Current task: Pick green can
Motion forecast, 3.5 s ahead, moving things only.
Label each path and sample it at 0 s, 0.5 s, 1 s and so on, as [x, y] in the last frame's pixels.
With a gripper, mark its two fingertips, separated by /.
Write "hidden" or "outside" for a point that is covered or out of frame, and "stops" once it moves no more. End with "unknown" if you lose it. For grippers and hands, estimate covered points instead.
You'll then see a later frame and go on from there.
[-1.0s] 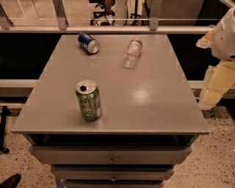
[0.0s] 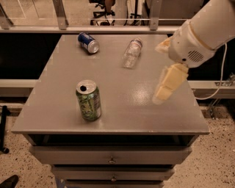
green soda can: [89, 100] [89, 100] [89, 100] [89, 100] [89, 100] [88, 99] [93, 91] [97, 84]
robot gripper: [156, 102]/[156, 49] [128, 105]/[129, 55] [107, 108]/[110, 60] [93, 116]/[96, 70] [81, 121]/[85, 80] [76, 113]/[81, 89] [82, 102]/[86, 82] [86, 93]/[90, 74]

